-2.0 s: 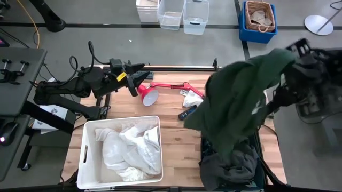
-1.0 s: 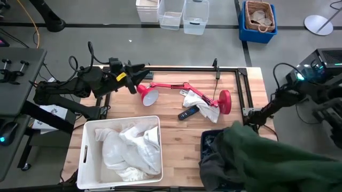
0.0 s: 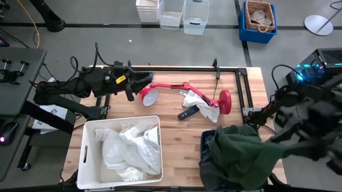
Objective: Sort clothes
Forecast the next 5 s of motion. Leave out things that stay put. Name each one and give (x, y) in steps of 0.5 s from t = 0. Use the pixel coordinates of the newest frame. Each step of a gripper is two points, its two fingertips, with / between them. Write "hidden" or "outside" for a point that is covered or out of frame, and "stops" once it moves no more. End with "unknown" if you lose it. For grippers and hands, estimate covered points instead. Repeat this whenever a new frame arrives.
green jacket: (247, 156) (236, 157) (224, 159) (223, 159) (221, 160) (220, 164) (221, 159) (222, 154) (223, 153) stops
dark gray garment: (228, 166) (229, 166) (230, 166) (231, 166) (232, 166) (233, 167) (234, 161) (235, 156) stops
dark blue bin: (232, 161) (232, 161) (232, 161) (232, 161) (232, 161) (232, 161) (232, 153) (231, 148) stops
robot's left gripper: (149, 74)/(151, 80) (151, 77)/(152, 82) (151, 76)/(153, 81) (150, 76)/(153, 82) (151, 79)/(154, 85) (155, 81)/(158, 87) (157, 82)/(160, 88) (157, 82)/(160, 88) (157, 82)/(160, 88) (157, 84)/(160, 90) (157, 85)/(160, 91)
robot's right gripper: (283, 150)/(273, 140) (257, 175)/(259, 171) (240, 164)/(245, 161) (199, 150)/(199, 150) (240, 156)/(240, 156) (229, 161)/(229, 161) (227, 156)/(227, 156) (236, 141)/(236, 141) (187, 140)/(187, 140) (179, 144)/(179, 144) (175, 165)/(175, 165)

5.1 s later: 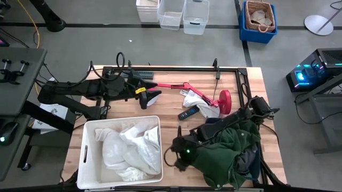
green jacket: (224, 153) (232, 155) (234, 151) (236, 148) (229, 141) stops
dark gray garment: (235, 155) (238, 157) hidden hidden hidden (227, 147) stops
dark blue bin: (232, 148) (235, 150) (233, 147) (231, 145) (226, 141) stops
robot's left gripper: (157, 85)/(160, 92) (159, 87)/(163, 93) (162, 89)/(166, 96) (162, 90)/(166, 96) (162, 90)/(166, 96) (161, 90)/(163, 97) (160, 91)/(162, 98) (166, 86)/(169, 93) (183, 92)/(188, 97) (189, 100)/(193, 106) (189, 100)/(189, 100)
robot's right gripper: (180, 171)/(180, 171) (196, 177)/(196, 177) (222, 162)/(222, 162) (232, 146)/(232, 146) (215, 142)/(215, 142) (218, 136)/(219, 136) (219, 131)/(222, 131) (206, 101)/(209, 101) (207, 70)/(210, 69) stops

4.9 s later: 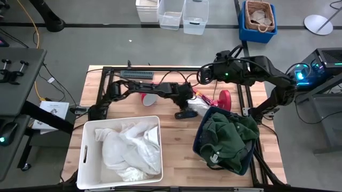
small white garment: (198, 105) (179, 104) (152, 122) (139, 134) (138, 139) (137, 140) (138, 135) (140, 130) (142, 128) (145, 129) (146, 129)
white laundry basket: (121, 153) (121, 153) (121, 153) (120, 150) (120, 146) (121, 142) (124, 136) (127, 131) (131, 129) (134, 129) (135, 130)
robot's left gripper: (186, 105)/(186, 105) (174, 87)/(174, 87) (139, 115)/(139, 115) (116, 143)/(117, 144) (114, 132)/(117, 139) (123, 111)/(126, 117) (132, 97)/(135, 103) (132, 94)/(132, 100) (117, 88)/(116, 93) (118, 103)/(113, 108) (121, 100)/(118, 105)
robot's right gripper: (205, 70)/(208, 70) (211, 66)/(214, 66) (213, 69)/(217, 67) (211, 76)/(214, 74) (210, 76)/(213, 75) (204, 80)/(207, 78) (205, 83)/(208, 82) (206, 85)/(209, 83) (205, 84)/(209, 83) (206, 94)/(208, 92) (213, 120)/(215, 117)

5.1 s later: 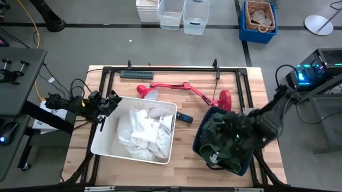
robot's left gripper: (121, 100)/(118, 105) (121, 100)/(118, 105) (122, 100)/(118, 105) (122, 100)/(118, 105) (121, 100)/(118, 105) (121, 100)/(118, 105) (120, 98)/(116, 103) (125, 95)/(125, 101) (115, 86)/(114, 93) (118, 88)/(118, 94) (118, 88)/(118, 94)
robot's right gripper: (215, 126)/(217, 123) (211, 106)/(211, 106) (204, 109)/(204, 109) (209, 112)/(209, 112) (206, 117)/(206, 117) (216, 111)/(216, 111) stops

